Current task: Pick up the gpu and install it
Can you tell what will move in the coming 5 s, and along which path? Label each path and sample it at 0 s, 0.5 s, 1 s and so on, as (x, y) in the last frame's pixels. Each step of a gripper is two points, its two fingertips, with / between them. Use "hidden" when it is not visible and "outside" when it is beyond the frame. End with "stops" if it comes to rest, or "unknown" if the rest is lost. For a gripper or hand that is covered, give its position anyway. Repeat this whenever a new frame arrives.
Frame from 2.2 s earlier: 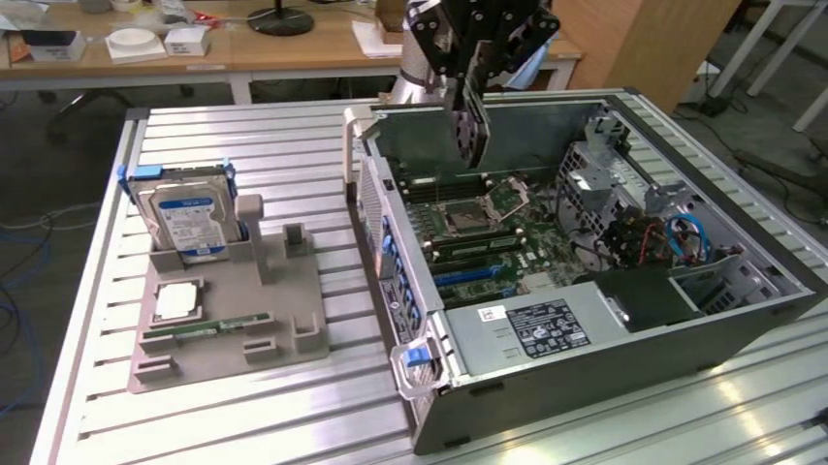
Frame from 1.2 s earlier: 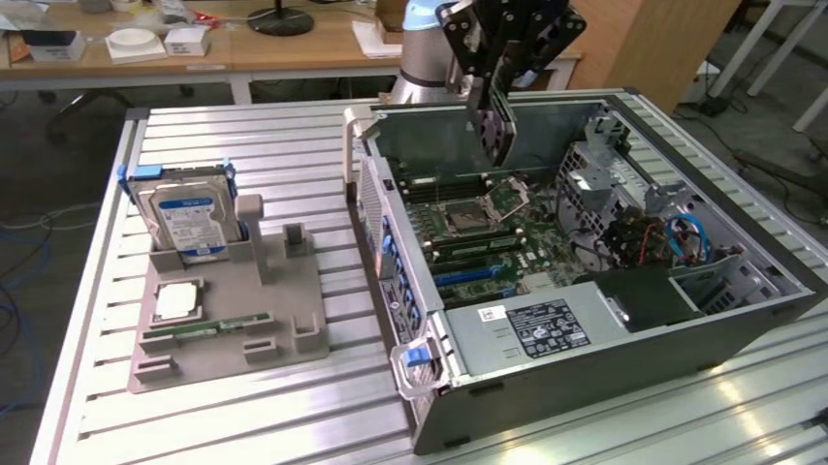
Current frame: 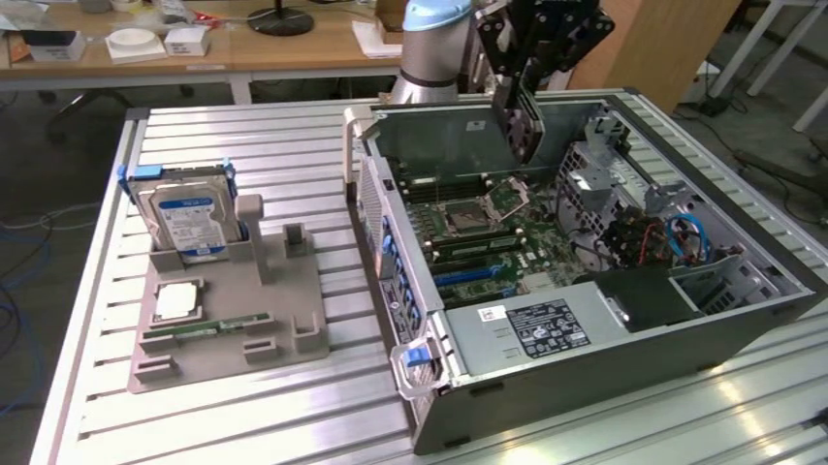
graphics card: (517, 111) (527, 111) (536, 110) (545, 110) stops
black robot gripper: (514, 105)/(527, 103) (523, 105)/(536, 103) (532, 105)/(545, 103) (541, 105)/(554, 102) stops

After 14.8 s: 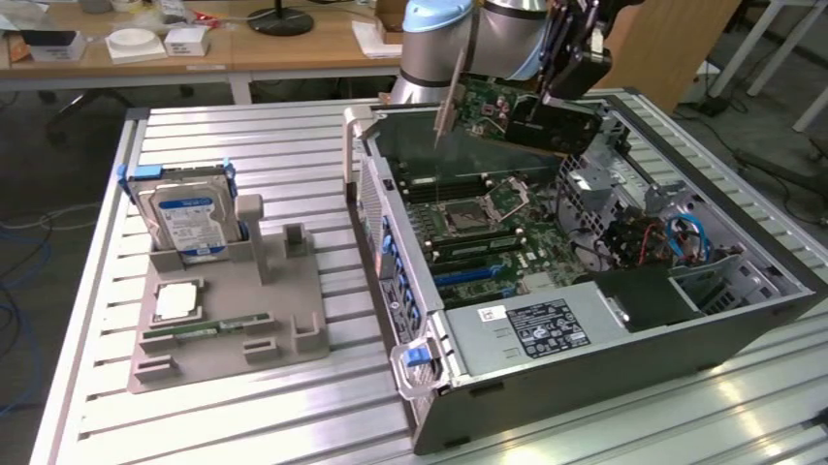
graphics card: (521, 118) (521, 118) (521, 120) (521, 121) (522, 122) (524, 124) (526, 126) (527, 127) (529, 129) stops
black robot gripper: (546, 106)/(542, 96) (547, 107)/(541, 97) (548, 108)/(541, 97) (549, 108)/(541, 98) (550, 110)/(542, 99) (552, 111)/(543, 100) (554, 111)/(545, 101) (555, 113)/(546, 102) (557, 114)/(547, 104) stops

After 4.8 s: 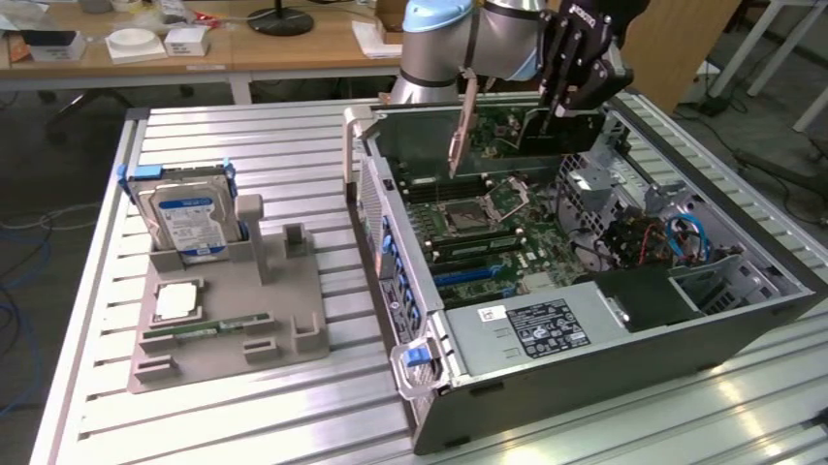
graphics card: (530, 132) (531, 135) (532, 140) (533, 145) (532, 147) (532, 150) (531, 153) (530, 156) (529, 159) stops
black robot gripper: (559, 118)/(549, 107) (559, 122)/(549, 112) (559, 127)/(550, 117) (560, 132)/(551, 121) (560, 134)/(551, 124) (559, 137)/(550, 127) (559, 140)/(550, 129) (559, 143)/(549, 133) stops

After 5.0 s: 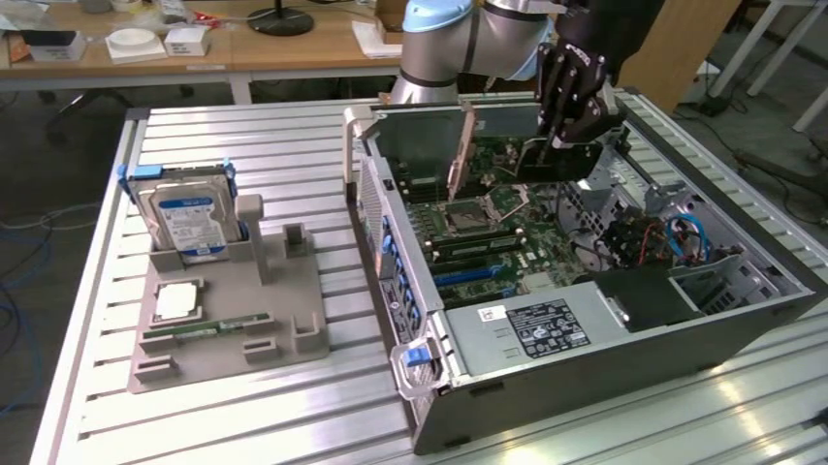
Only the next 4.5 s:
graphics card: (528, 163) (527, 164) (526, 167) (524, 172) (521, 178) (519, 184) (517, 189) (514, 194) (512, 199) (510, 204)
black robot gripper: (556, 149)/(549, 138) (555, 151)/(547, 141) (553, 154)/(545, 144) (551, 160)/(544, 150) (549, 167)/(541, 156) (546, 172)/(538, 162) (544, 178)/(536, 168) (542, 183)/(534, 173) (540, 189)/(533, 178) (539, 194)/(531, 184)

